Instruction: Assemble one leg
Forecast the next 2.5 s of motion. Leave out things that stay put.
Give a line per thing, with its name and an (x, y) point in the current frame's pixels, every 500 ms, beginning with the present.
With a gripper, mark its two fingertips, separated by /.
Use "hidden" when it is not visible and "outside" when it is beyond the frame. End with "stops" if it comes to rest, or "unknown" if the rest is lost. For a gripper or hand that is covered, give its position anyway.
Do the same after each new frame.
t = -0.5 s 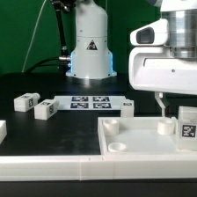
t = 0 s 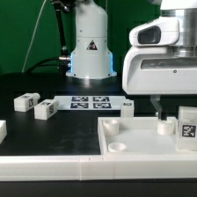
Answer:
gripper: (168, 119)/outside (178, 119)/outside (179, 119)/outside (180, 117)/(195, 121) (183, 116)/(191, 122) (184, 116)/(185, 122)

